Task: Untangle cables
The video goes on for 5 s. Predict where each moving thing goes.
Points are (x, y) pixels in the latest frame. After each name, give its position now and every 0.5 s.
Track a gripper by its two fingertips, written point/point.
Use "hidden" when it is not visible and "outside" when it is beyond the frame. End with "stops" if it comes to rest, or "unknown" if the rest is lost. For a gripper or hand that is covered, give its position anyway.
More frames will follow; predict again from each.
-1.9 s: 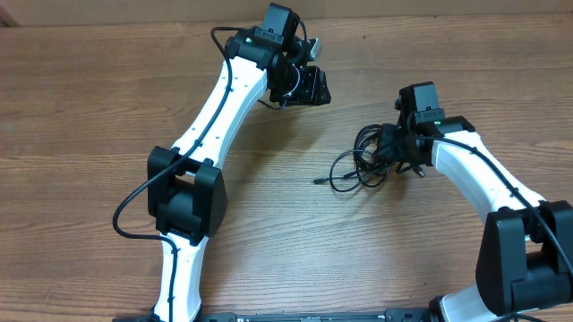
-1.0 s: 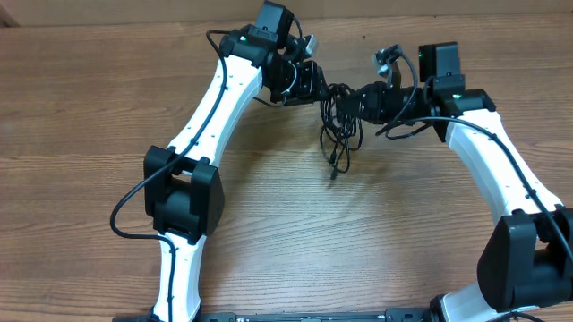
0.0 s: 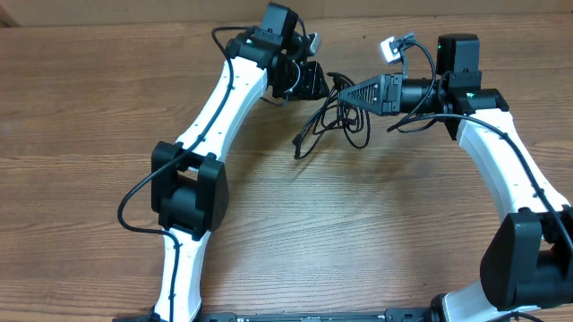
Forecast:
tangled black cables: (338, 115) (342, 92) (346, 97) (349, 101) (346, 93) (345, 80) (346, 100) (347, 119) (348, 135) (351, 138) (353, 140)
robot's left gripper: (315, 93)/(327, 92) (307, 96)/(326, 94) (328, 98)/(348, 99) (338, 100)/(354, 103) (304, 107)/(329, 108) (264, 117)/(289, 113) (288, 92)/(300, 85) (300, 92)/(309, 86) (284, 104)/(303, 98) (288, 112)/(311, 108) (285, 112)/(309, 108)
robot's right gripper: (343, 96)/(343, 96) (347, 75)/(347, 75) (347, 76)/(347, 76) (347, 75)/(347, 75) (348, 72)/(348, 72) (352, 58)/(352, 58) (352, 56)/(352, 56) (353, 51)/(353, 51) (354, 75)/(354, 75) (380, 108)/(380, 109) (398, 106)/(423, 119)

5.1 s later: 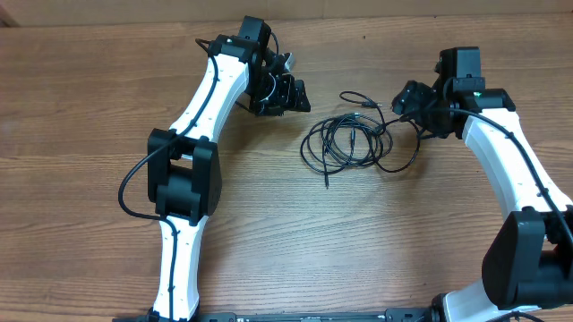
robot's left gripper: (285, 112)/(309, 108) (284, 113)/(310, 108) (284, 114)/(310, 109) (284, 114)/(310, 109) (282, 113)/(307, 109) (279, 113)/(299, 109) (306, 125)/(329, 126) (312, 128)/(334, 129) (318, 132)/(335, 133) (329, 137)/(338, 137) (329, 137)/(336, 137)
robot's right gripper: (396, 102)/(426, 118) (374, 99)/(404, 106) (381, 95)/(381, 95) (410, 131)/(413, 132) (391, 115)/(412, 125) (358, 108)/(372, 113) (362, 111)/(373, 116) (371, 121)/(382, 127) stops

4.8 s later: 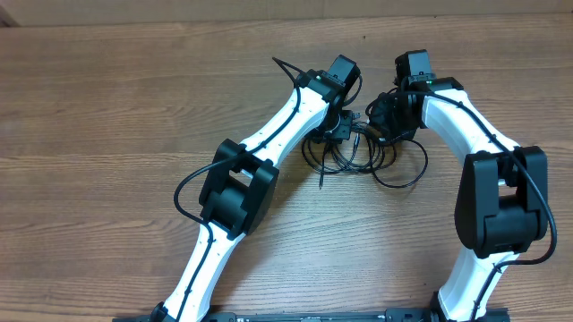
tangled black cables: (358, 147) (357, 148) (349, 137) (347, 135) (345, 133) (342, 130) (334, 129) (331, 120) (332, 107) (331, 112) (330, 115)
robot's left gripper: (329, 137)/(336, 137) (332, 138)/(332, 138) (338, 106)/(338, 106) (343, 100)/(344, 100) (344, 101)/(344, 101) (342, 100)/(342, 100) (336, 100)/(336, 100) (309, 101)/(310, 101) (296, 100)/(296, 100) (298, 96)/(298, 96) (299, 94)/(300, 95)
robot's right gripper: (372, 123)/(383, 129) (372, 128)/(380, 132) (364, 109)/(373, 120) (354, 103)/(361, 118) (352, 100)/(356, 113) (340, 96)/(346, 107) (337, 105)/(337, 105) (342, 83)/(342, 83) (373, 38)/(373, 38) (400, 78)/(402, 83) (373, 79)/(389, 99)

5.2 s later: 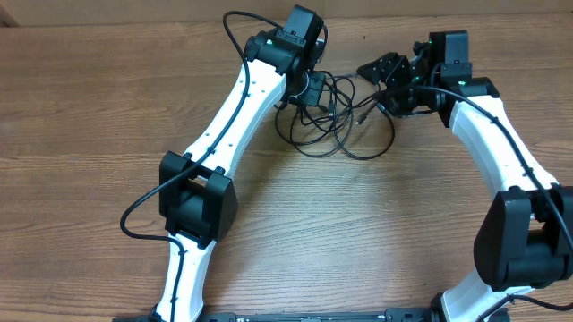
tangled black cables: (329, 115) (338, 121) (340, 122) (340, 123) (341, 123) (337, 118) stops
robot's left gripper: (306, 96)/(306, 96) (322, 102)/(323, 102) (327, 104)/(328, 104) (328, 104)/(328, 104) (327, 105)/(328, 105) (309, 100)/(309, 100) (304, 99)/(305, 99) (306, 100)/(306, 100) (306, 101)/(306, 101) (306, 101)/(306, 101) (308, 96)/(308, 96)
robot's right gripper: (360, 72)/(374, 93) (356, 73)/(366, 93) (358, 86)/(368, 103) (359, 83)/(366, 100) (354, 89)/(357, 97) (353, 70)/(353, 70) (399, 57)/(399, 57) (415, 84)/(430, 105) (403, 73)/(424, 96) (420, 57)/(447, 81) (410, 60)/(441, 84)

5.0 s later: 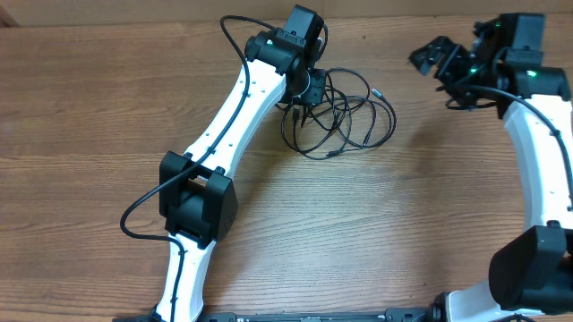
tangled black cables: (335, 116) (340, 117) (318, 106) (312, 103) (311, 107) (309, 110) (309, 111) (301, 107) (293, 104) stops
robot's left gripper: (308, 96)/(308, 96) (321, 100)/(322, 100) (298, 78)/(298, 78) (291, 73)/(291, 73) (289, 80)/(289, 80) (286, 84)/(286, 84) (286, 86)/(286, 86) (273, 78)/(273, 78) (266, 75)/(266, 75) (268, 75)/(268, 75) (273, 72)/(273, 72)
robot's right gripper: (410, 60)/(441, 84) (347, 78)/(378, 97) (322, 80)/(349, 92) (316, 80)/(338, 87) (316, 84)/(339, 91) (322, 87)/(350, 95) (313, 93)/(344, 99) (297, 101)/(331, 103) (308, 96)/(345, 97) (306, 93)/(343, 94) (301, 102)/(329, 96)

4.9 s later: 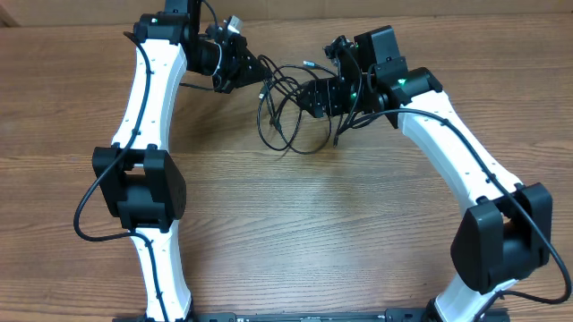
tangled black cables: (295, 104) (295, 106) (295, 108) (292, 111) (280, 129) (287, 139) (291, 140) (295, 140) (288, 140) (267, 142) (275, 145)
robot's left gripper: (271, 74)/(271, 73) (275, 71)/(275, 71) (277, 70)/(278, 69) (274, 75)/(278, 69) (239, 93)/(268, 67) (252, 91)/(255, 89) (238, 100)/(268, 83) (272, 98)/(281, 92) (265, 101)/(266, 100) (220, 102)/(221, 102) (265, 87)/(266, 87)
robot's right gripper: (301, 102)/(330, 96) (289, 115)/(317, 105) (286, 100)/(303, 92) (296, 95)/(296, 95) (278, 99)/(278, 99) (280, 98)/(280, 98) (302, 86)/(302, 86) (276, 93)/(276, 93) (286, 79)/(286, 79) (320, 75)/(320, 75) (331, 92)/(335, 94)

